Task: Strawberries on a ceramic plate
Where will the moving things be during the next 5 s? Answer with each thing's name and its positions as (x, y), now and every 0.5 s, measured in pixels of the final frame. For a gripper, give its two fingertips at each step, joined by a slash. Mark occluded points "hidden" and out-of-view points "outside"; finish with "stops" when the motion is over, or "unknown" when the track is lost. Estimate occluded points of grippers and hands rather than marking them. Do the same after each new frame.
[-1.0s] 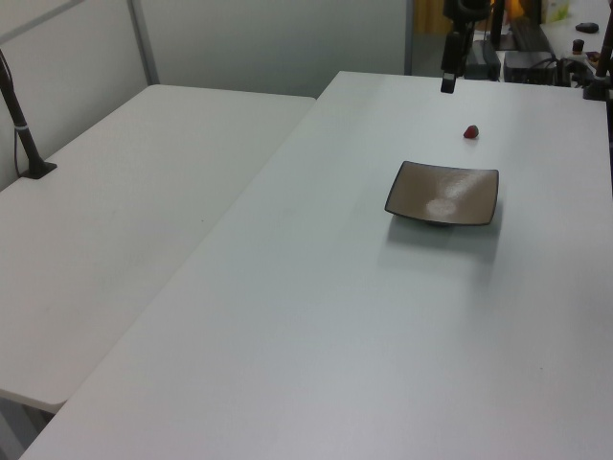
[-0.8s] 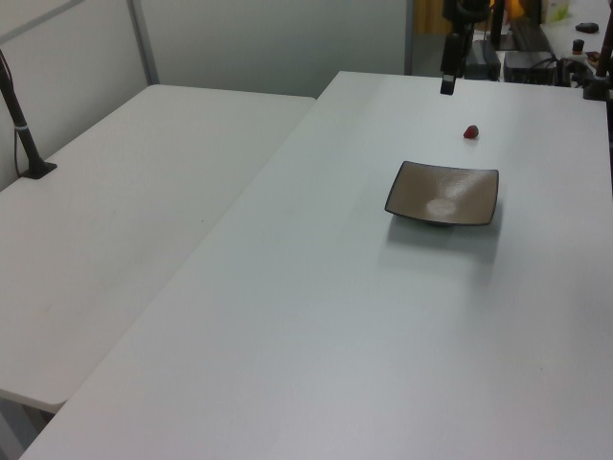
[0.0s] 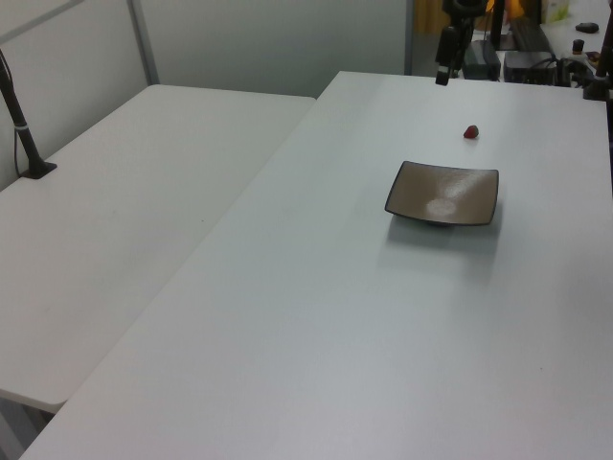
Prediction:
red strawberry: (471, 132) (471, 132) (471, 132) (471, 132) (471, 132) (471, 132) (471, 132) (471, 132) (471, 132) (469, 127) (470, 103)
gripper: (455, 71)/(442, 85) (452, 69)/(441, 84) (468, 66)/(464, 81) (472, 80)/(477, 97) (466, 99)/(473, 118) (461, 110)/(471, 132) (467, 116)/(477, 136) (469, 123)/(475, 137) (470, 127)/(474, 137) (469, 126)/(472, 133) (474, 98)/(475, 105)

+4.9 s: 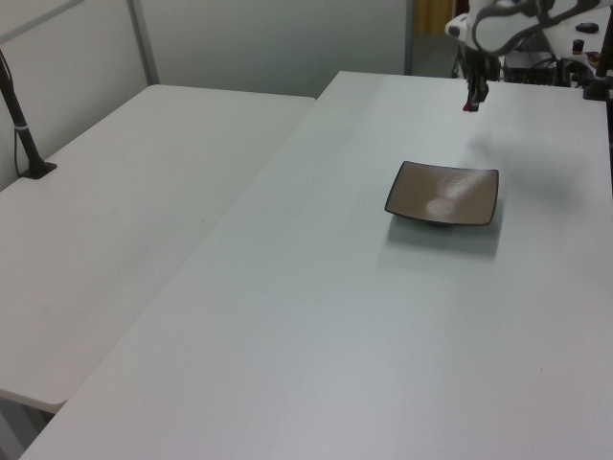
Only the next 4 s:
red strawberry: (470, 105) (467, 95) (464, 98) (455, 120) (443, 146) (437, 181) (445, 198) (447, 204) (440, 206)
gripper: (471, 104)/(473, 112) (475, 85)/(475, 92) (467, 93)/(466, 99) (460, 118)/(457, 125) (448, 142)/(443, 149) (443, 179)/(438, 187) (437, 196)/(430, 208) (433, 171)/(420, 192) (444, 106)/(429, 126)

